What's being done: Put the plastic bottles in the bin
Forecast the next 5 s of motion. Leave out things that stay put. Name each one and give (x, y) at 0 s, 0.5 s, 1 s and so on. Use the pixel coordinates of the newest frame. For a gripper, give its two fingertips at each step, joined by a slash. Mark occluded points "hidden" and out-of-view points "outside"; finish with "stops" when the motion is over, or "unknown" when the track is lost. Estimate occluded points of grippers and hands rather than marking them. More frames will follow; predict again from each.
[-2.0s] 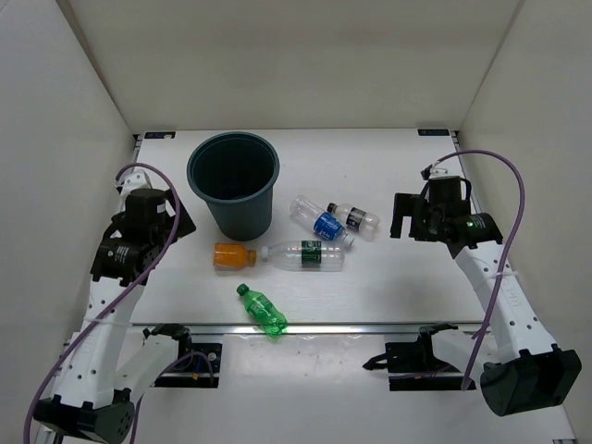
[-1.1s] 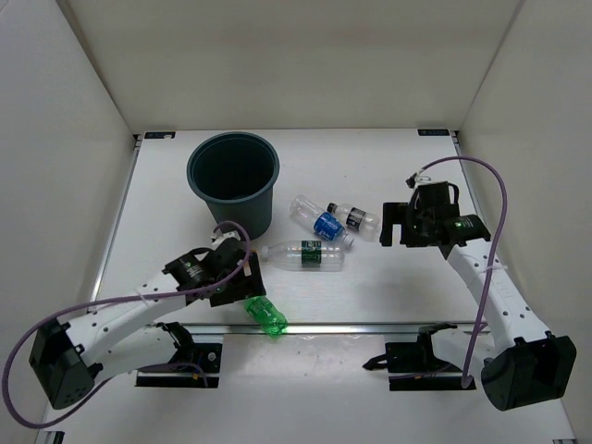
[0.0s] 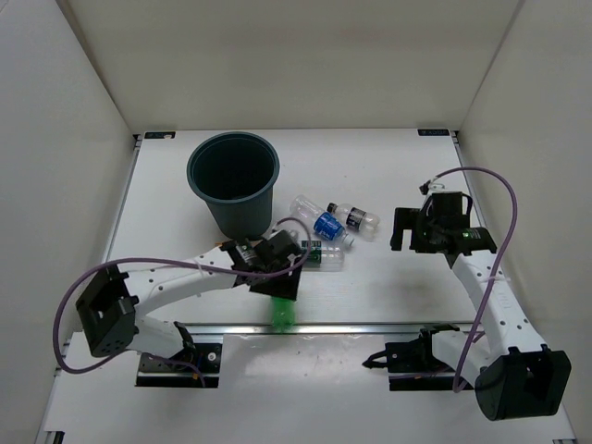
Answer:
green plastic bottle: (283, 302) (267, 165) (245, 166) hidden hidden hidden hidden hidden hidden hidden hidden
small clear bottle with black label: (354, 219) (354, 219) (354, 219) (354, 219) (353, 218) (353, 206) (353, 184) (264, 139) (231, 188) (225, 185) (233, 184)
robot's left gripper: (271, 293)/(295, 297) (268, 148)/(296, 151) (214, 131)/(247, 128) (171, 188)/(205, 179) (166, 272)/(197, 257) (151, 261)/(183, 244) (155, 257)/(188, 243) (168, 263)/(200, 251) (181, 265)/(212, 254) (197, 266)/(225, 254) (203, 269)/(226, 249)
robot's right gripper: (393, 242)/(427, 244) (383, 232)/(417, 232) (371, 235)/(401, 227) (360, 222)/(382, 204) (357, 224)/(373, 208) (352, 217)/(363, 207) (362, 189)/(376, 181) (259, 148)/(269, 137) (234, 158)/(252, 142) (278, 165)/(302, 144) (347, 166)/(380, 156)

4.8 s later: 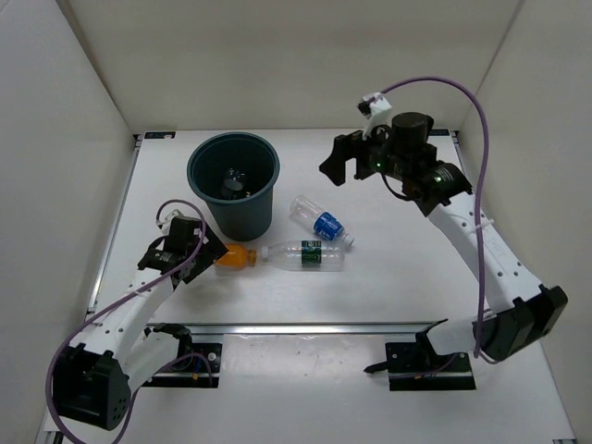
orange bottle: (234, 256) (234, 254) (235, 257) (238, 268) (247, 278) (244, 277) (250, 261) (258, 214) (233, 163) hidden (253, 191)
robot's left gripper: (200, 269)/(224, 250) (207, 264)/(229, 244) (212, 262)/(232, 240) (210, 271)/(230, 250) (216, 269)/(240, 255) (231, 278)/(259, 278) (233, 279)/(253, 282) (252, 205)/(275, 211) (219, 146)/(242, 140) (210, 151)/(243, 143) (174, 269)/(203, 252)
robot's right gripper: (320, 167)/(350, 153) (364, 170)/(398, 164) (379, 173)/(414, 169) (388, 175)/(424, 173) (388, 183)/(425, 181) (381, 186)/(417, 183) (385, 188)/(420, 186) (365, 205)/(397, 200) (342, 223)/(370, 215) (330, 217)/(357, 203) (315, 220)/(339, 202)

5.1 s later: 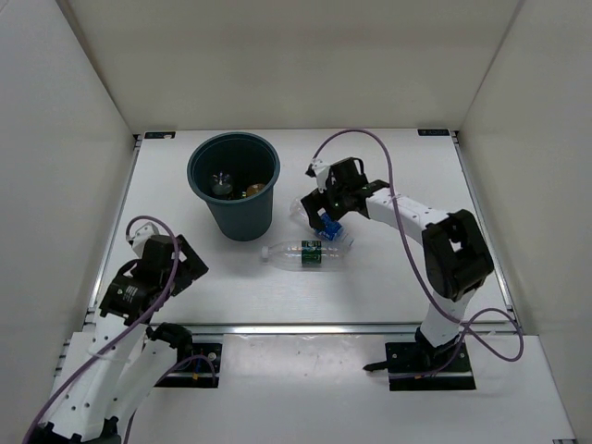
small clear bottle with black label: (221, 186) (221, 186) (221, 186) (221, 186) (223, 186) (223, 186) (223, 186) (223, 186) (223, 186) hidden (204, 179)
clear bottle with blue label: (321, 221) (325, 213) (276, 145) (232, 123) (245, 166) (248, 172) (248, 172) (248, 172) (248, 172) (248, 172) (226, 164)
large clear bottle with green label: (304, 255) (304, 255) (304, 255) (304, 255) (304, 255) (304, 255) (304, 255) (303, 262) (301, 261) (296, 246) (284, 241)
dark teal bin: (233, 185) (233, 185) (233, 185) (233, 185) (233, 185) (233, 185) (233, 185) (233, 185) (233, 185) (233, 185) (218, 178)
robot's left gripper: (175, 284)/(202, 264) (178, 286)/(204, 265) (180, 280)/(207, 261) (184, 278)/(212, 262) (216, 268)/(245, 266) (270, 253)/(291, 274) (297, 238)/(305, 267) (310, 249)/(314, 275) (311, 240)/(322, 260) (259, 129)/(290, 143) (284, 211)/(310, 224)
robot's right gripper: (311, 225)/(333, 207) (321, 218)/(328, 213) (313, 125)/(327, 116) (220, 129)/(230, 116) (228, 141)/(249, 118) (360, 186)/(392, 179) (402, 223)/(436, 228) (395, 233)/(427, 238) (398, 230)/(429, 235) stops

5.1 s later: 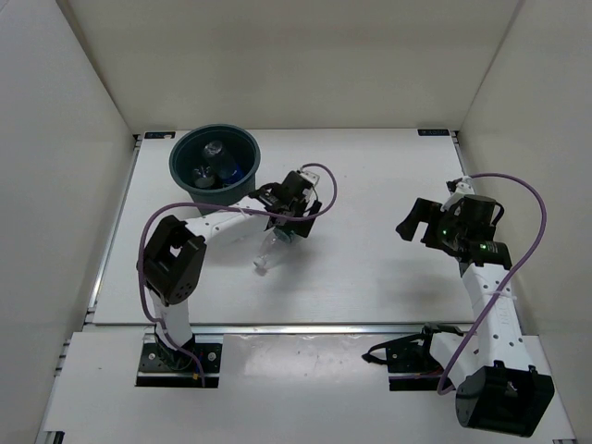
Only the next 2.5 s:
large clear bottle with green label: (282, 241) (276, 247) (265, 199) (236, 143) (220, 164) (216, 172)
robot's left gripper: (278, 217)/(304, 229) (264, 233)/(290, 244) (282, 204)/(302, 212) (206, 119)/(232, 114) (191, 136)/(224, 124) (170, 232)/(201, 217)
robot's right gripper: (399, 227)/(429, 235) (398, 227)/(429, 234) (398, 225)/(429, 231) (392, 220)/(423, 225) (393, 219)/(424, 224) (408, 218)/(440, 227)

